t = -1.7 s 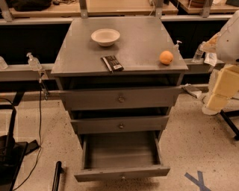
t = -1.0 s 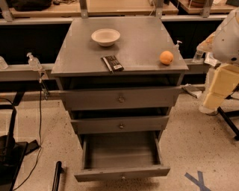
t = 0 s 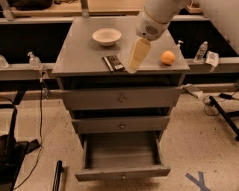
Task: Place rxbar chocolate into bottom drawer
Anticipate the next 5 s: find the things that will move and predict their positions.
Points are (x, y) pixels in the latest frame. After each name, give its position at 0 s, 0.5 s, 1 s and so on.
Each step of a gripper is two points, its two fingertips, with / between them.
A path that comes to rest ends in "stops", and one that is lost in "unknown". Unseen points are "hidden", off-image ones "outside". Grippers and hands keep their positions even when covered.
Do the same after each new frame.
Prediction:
robot gripper with yellow fingers: (131, 72)/(137, 31) (109, 64)/(124, 32) (98, 63)/(125, 40) (93, 66)/(129, 51) (93, 69)/(126, 56) (95, 70)/(124, 59) (100, 68)/(121, 59) (104, 66)/(116, 59) (106, 65)/(114, 59) (108, 64)/(111, 59) (108, 63)/(109, 59)

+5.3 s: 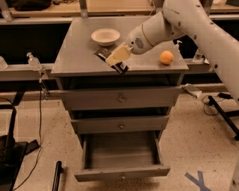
black rxbar chocolate bar: (111, 62) (105, 77) (102, 92) (103, 95) (109, 103) (116, 118) (117, 120) (123, 123) (129, 129) (130, 131) (131, 133)
robot gripper with yellow fingers: (107, 63)/(109, 58) (102, 81)/(104, 70) (99, 97)/(100, 85) (100, 100)/(101, 88) (106, 109)/(106, 97) (115, 124)/(113, 111) (115, 126)/(114, 114) (122, 129)/(121, 118) (130, 136)/(129, 124) (130, 137)/(129, 126) (130, 139)/(129, 128)

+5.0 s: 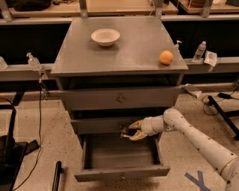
black rxbar chocolate bar: (131, 133) (128, 139) (130, 143) (131, 143) (133, 145) (135, 148) (136, 150) (138, 151) (137, 150) (136, 151) (135, 154)
robot gripper with yellow fingers: (130, 139)/(129, 128) (127, 145)/(125, 135) (127, 148)/(126, 139) (128, 148)/(127, 139) (129, 150)/(129, 141) (132, 153)/(131, 143) (134, 156)/(133, 146) (135, 156)/(134, 147) (134, 155)/(134, 146) (136, 157)/(134, 143) (140, 165)/(134, 136)

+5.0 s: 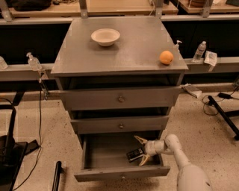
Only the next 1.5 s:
robot gripper with yellow fingers: (140, 165)/(134, 136) (139, 166)/(135, 135) (137, 162)/(136, 138) (141, 164)/(141, 136)

